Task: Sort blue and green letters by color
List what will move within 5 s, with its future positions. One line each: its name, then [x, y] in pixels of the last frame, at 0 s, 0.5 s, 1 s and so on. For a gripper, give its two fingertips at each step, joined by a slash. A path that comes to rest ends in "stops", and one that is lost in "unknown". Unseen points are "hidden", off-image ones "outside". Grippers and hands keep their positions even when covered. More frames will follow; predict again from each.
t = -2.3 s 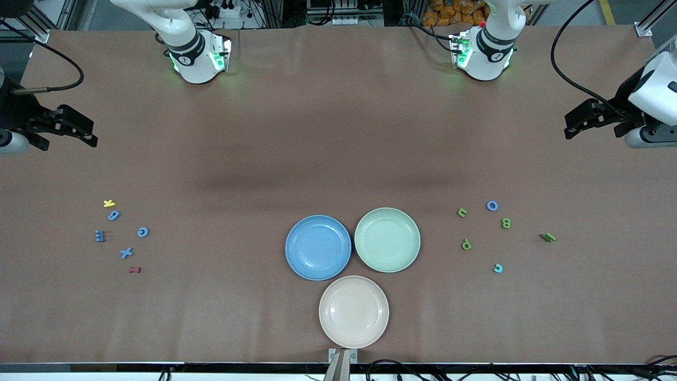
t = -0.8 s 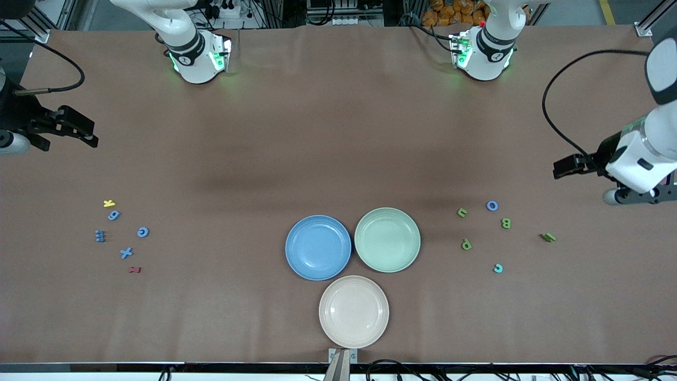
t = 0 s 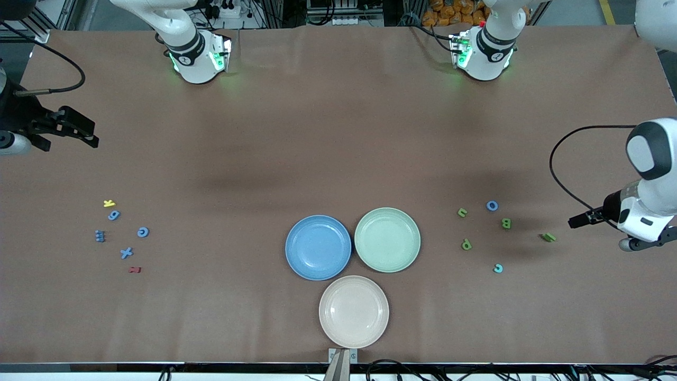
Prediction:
robot's left gripper: [572, 224]/[601, 215] [551, 235]/[573, 221] [541, 239]/[562, 224] [542, 244]/[562, 228] [542, 246]/[562, 231] [545, 245]/[558, 236] [545, 244]/[555, 237] [547, 241]/[550, 240] [550, 243]/[552, 242] [522, 238]/[525, 236] [453, 225]/[456, 224]
robot's right gripper: [52, 147]/[96, 144] [52, 149]/[96, 145] [52, 150]/[95, 146] [53, 151]/[97, 148] [53, 151]/[97, 148] [54, 151]/[97, 148] [74, 163]/[113, 160] [78, 184]/[112, 184] [64, 218]/[96, 211] [62, 232]/[93, 221] [73, 237]/[101, 226]

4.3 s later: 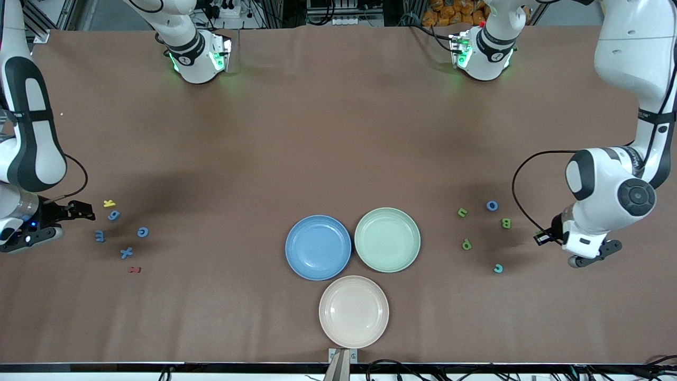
green letter N: [540, 235] hidden hidden hidden hidden [388, 237] stops
blue letter E: [100, 236] [100, 236] [100, 236] [100, 236] [99, 237] [98, 239] [97, 244] [104, 250] [149, 256] [209, 251] [268, 244]
robot's left gripper: [539, 240]/[542, 239] [474, 230]/[477, 229] [421, 217]/[424, 215] [392, 223]/[395, 221] [390, 234]/[411, 224] [439, 231]/[467, 223] [462, 220]/[491, 222] [455, 205]/[483, 210] [451, 200]/[478, 205] [451, 203]/[478, 208] [450, 207]/[476, 212]
robot's right gripper: [62, 228]/[93, 217] [67, 237]/[97, 226] [77, 239]/[105, 228] [85, 241]/[112, 231] [90, 237]/[102, 232] [96, 235]/[99, 234] [96, 238]/[99, 237] [102, 245]/[104, 244] [146, 252]/[149, 251] [218, 243]/[221, 243] [271, 237]/[273, 238]

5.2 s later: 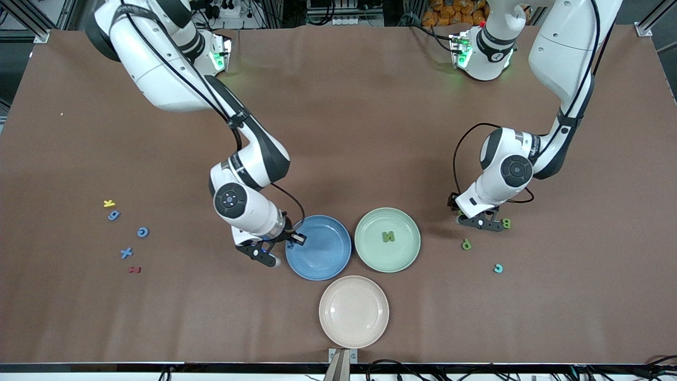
robot's left gripper: [453, 208]/[474, 212] [460, 212]/[469, 213] [457, 215]/[465, 216] [431, 214]/[439, 214] [404, 222]/[413, 220] [399, 230]/[408, 228] [399, 235]/[426, 230] [429, 242]/[457, 235] [450, 244]/[476, 236] stops
robot's right gripper: [294, 238]/[297, 239] [297, 245]/[306, 251] [272, 247]/[296, 260] [222, 251]/[249, 259] [170, 246]/[199, 248] [144, 240]/[172, 237] [126, 238]/[154, 233] stops

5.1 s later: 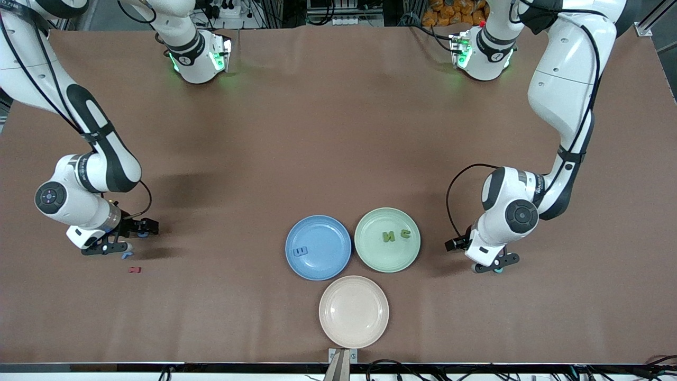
green letter P: hidden [467, 244] hidden hidden hidden hidden [397, 221] stops
blue letter G: [143, 232] [141, 232] hidden hidden hidden hidden [286, 257] [313, 267] stops
robot's left gripper: [451, 247]/[476, 240] [464, 248]/[476, 245] [463, 248]/[472, 246] [457, 246]/[466, 243] [409, 230]/[418, 227] [389, 227]/[403, 221] [413, 231]/[441, 225] [458, 230]/[488, 228] [483, 230]/[512, 232] [489, 224]/[517, 227] [498, 222]/[525, 226]
robot's right gripper: [128, 234]/[155, 231] [133, 234]/[150, 232] [137, 234]/[146, 233] [148, 239]/[158, 238] [199, 237]/[209, 239] [252, 235]/[261, 240] [278, 246]/[285, 253] [283, 243]/[295, 262] [246, 242]/[268, 258] [203, 242]/[230, 251] [171, 240]/[199, 244]

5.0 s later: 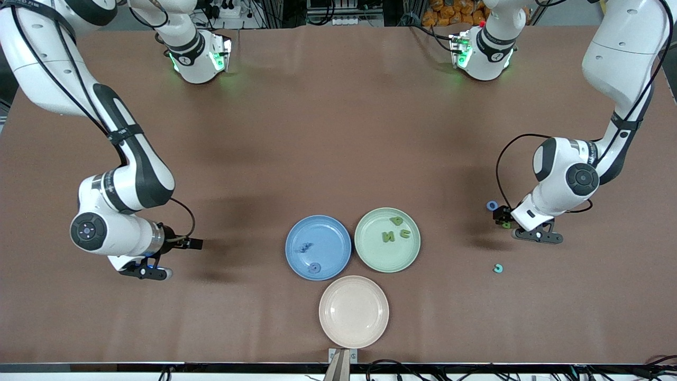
green letter B: [506, 223] [506, 223] hidden hidden hidden hidden [385, 222] stops
robot's left gripper: [497, 222]/[525, 226] [497, 223]/[522, 226] [504, 225]/[512, 226] [504, 229]/[512, 230] [496, 234]/[505, 234] [446, 230]/[455, 229] [398, 224]/[406, 221] [386, 232]/[404, 226] [405, 243]/[433, 235] [446, 251]/[475, 247] [476, 257]/[506, 252]
robot's right gripper: [172, 241]/[200, 245] [151, 243]/[179, 241] [118, 251]/[147, 241] [111, 254]/[140, 242] [114, 259]/[142, 248] [110, 263]/[137, 252] [111, 260]/[138, 250] [112, 259]/[139, 248] [117, 258]/[135, 251] [121, 256]/[131, 252] [137, 257]/[147, 253]

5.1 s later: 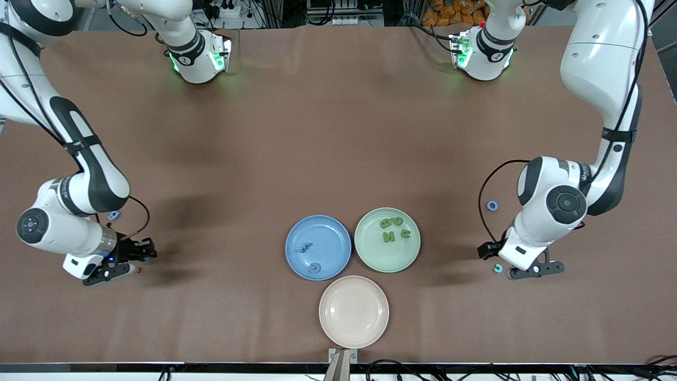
robot's left gripper: [486, 257]/[516, 252] [492, 251]/[523, 246] [507, 242]/[540, 239] [524, 217]/[561, 215] [531, 208]/[568, 205] [535, 204]/[573, 201] [540, 199]/[577, 195] [563, 188]/[605, 187] [579, 156]/[626, 156] [574, 147]/[621, 148] [571, 153]/[619, 154]
robot's right gripper: [145, 258]/[155, 254] [191, 252]/[200, 251] [236, 246]/[246, 247] [268, 246]/[278, 250] [294, 248]/[301, 254] [286, 246]/[302, 260] [260, 249]/[283, 261] [226, 239]/[252, 246] [201, 217]/[229, 222] [179, 214]/[208, 216] [134, 217]/[164, 215]

